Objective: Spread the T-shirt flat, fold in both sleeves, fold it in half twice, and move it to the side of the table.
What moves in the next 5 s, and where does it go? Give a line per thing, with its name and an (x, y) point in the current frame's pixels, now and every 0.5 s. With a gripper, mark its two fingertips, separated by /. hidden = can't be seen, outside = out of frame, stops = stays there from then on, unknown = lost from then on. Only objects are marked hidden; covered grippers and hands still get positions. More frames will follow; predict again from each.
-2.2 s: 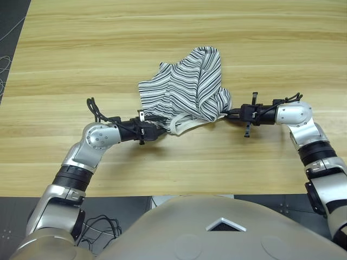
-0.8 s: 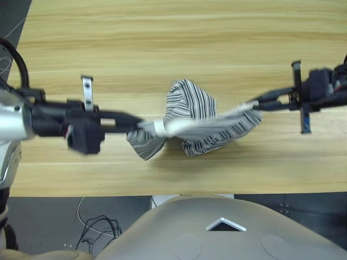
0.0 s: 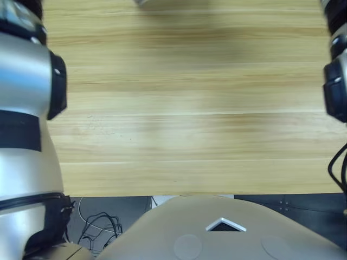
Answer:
striped T-shirt: (168, 0) (171, 46) (176, 57) (180, 68) (179, 89) (175, 99) (170, 56) (169, 53) (167, 95) (173, 62) (173, 24)
left gripper: outside (130, 88)/(128, 90) (133, 94)/(132, 97) (137, 101)/(136, 104) (141, 135)/(140, 138) (140, 137)/(138, 140) (127, 43)/(126, 47) outside (134, 105)/(132, 108) (132, 70)/(131, 74) outside
right gripper: outside (208, 90)/(206, 96) (211, 98)/(210, 103) (214, 106)/(214, 110) (210, 126)/(210, 131) (208, 119)/(209, 123) (208, 27)/(209, 31) (195, 49)/(196, 53) (204, 91)/(204, 97) (207, 64)/(207, 70) outside

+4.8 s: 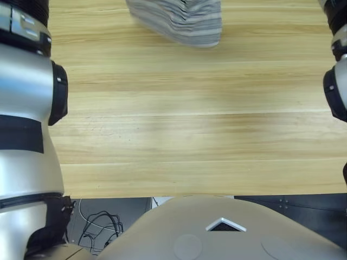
striped T-shirt: (179, 8) (165, 48) (178, 92) (173, 119) (172, 124) (171, 129) (171, 129) (171, 129) (172, 130) (173, 132) (176, 133)
left gripper: outside (149, 87)/(147, 90) (141, 134)/(139, 138) (141, 188)/(139, 191) (140, 189)/(139, 192) (139, 189)/(138, 192) (140, 190)/(138, 196) (144, 180)/(139, 193) (148, 164)/(143, 178) (152, 149)/(147, 163) (154, 143)/(149, 157)
right gripper: outside (198, 81)/(197, 86) (215, 97)/(215, 104) (215, 149)/(216, 155) (221, 154)/(226, 161) (228, 159)/(234, 167) (220, 161)/(226, 170) (217, 159)/(222, 168) (220, 157)/(225, 167) (223, 156)/(229, 165) (227, 149)/(233, 158)

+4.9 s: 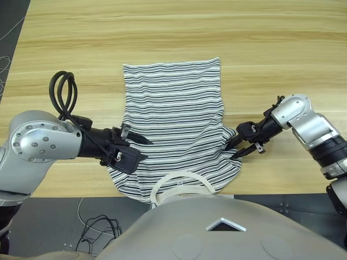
striped T-shirt: (173, 132) (186, 136) (193, 137) (189, 129) (190, 116) stops
left gripper: (154, 144)/(149, 157) (155, 142)/(149, 155) (155, 139)/(150, 152) (158, 140)/(152, 152) (155, 145)/(150, 157) (141, 144)/(140, 155) (126, 142)/(129, 154) (115, 141)/(121, 152) (121, 141)/(125, 148) (126, 141)/(128, 145) (127, 141)/(128, 143)
right gripper: (224, 149)/(230, 159) (237, 145)/(243, 155) (230, 131)/(235, 142) (176, 94)/(177, 103) (183, 77)/(183, 86) (188, 67)/(188, 78) (193, 56)/(193, 70) (197, 49)/(196, 65) (195, 55)/(195, 70) (193, 61)/(193, 76) (191, 66)/(192, 79)

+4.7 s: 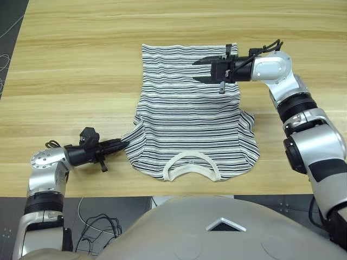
striped T-shirt: (190, 116) (189, 116) (192, 116) (196, 114) stops
left gripper: (128, 141)/(130, 144) (126, 141)/(127, 143) (141, 141)/(141, 143) (168, 144)/(168, 149) (172, 141)/(172, 157) (147, 99)/(155, 122) (132, 77)/(145, 100) (135, 80)/(147, 103) (136, 81)/(149, 105) stops
right gripper: (192, 64)/(192, 78) (190, 67)/(191, 80) (189, 70)/(190, 83) (188, 74)/(189, 87) (195, 62)/(195, 76) (242, 88)/(240, 102) (261, 119)/(259, 131) (252, 127)/(250, 136) (247, 130)/(246, 136) (244, 129)/(243, 133) (240, 128)/(240, 131)

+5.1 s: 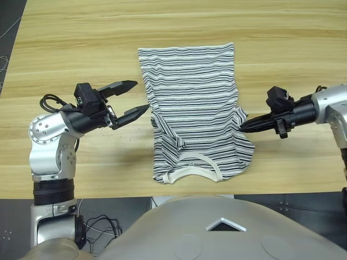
striped T-shirt: (195, 113) (193, 112) (191, 112) (190, 111) (190, 111) (190, 111) (190, 111) (189, 110) (189, 114) (191, 127) (190, 112)
left gripper: (138, 82)/(150, 106) (138, 84)/(149, 107) (138, 86)/(149, 108) (138, 107)/(143, 131) (145, 142)/(142, 166) (162, 147)/(157, 169) (169, 150)/(165, 169) (169, 157)/(166, 169) (168, 166)/(167, 171) (162, 164)/(161, 171) (151, 105)/(151, 113)
right gripper: (239, 127)/(239, 130) (231, 128)/(232, 132) (223, 129)/(224, 135) (228, 136)/(231, 146) (237, 151)/(243, 164) (224, 159)/(231, 168) (215, 160)/(221, 168) (211, 158)/(216, 164) (215, 157)/(218, 162) (236, 146)/(240, 155) (227, 95)/(228, 103)

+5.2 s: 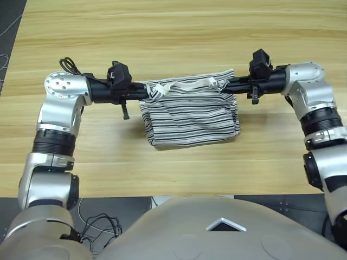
striped T-shirt: (190, 110) (190, 109) (190, 109) (194, 108) (181, 110) (171, 112) stops
left gripper: (150, 88)/(150, 94) (151, 83)/(155, 92) (171, 70)/(173, 83) (167, 89)/(164, 100) (153, 88)/(149, 98) (137, 82)/(135, 95) (124, 82)/(126, 99) (121, 89)/(125, 107) (134, 106)/(135, 123) (148, 122)/(146, 140) (155, 136)/(153, 148)
right gripper: (220, 84)/(221, 90) (219, 73)/(214, 82) (220, 73)/(216, 83) (225, 96)/(224, 107) (216, 130)/(218, 141) (214, 135)/(217, 148) (222, 116)/(224, 133) (222, 108)/(225, 126) (210, 115)/(217, 129) (199, 123)/(208, 133) (195, 131)/(202, 135)

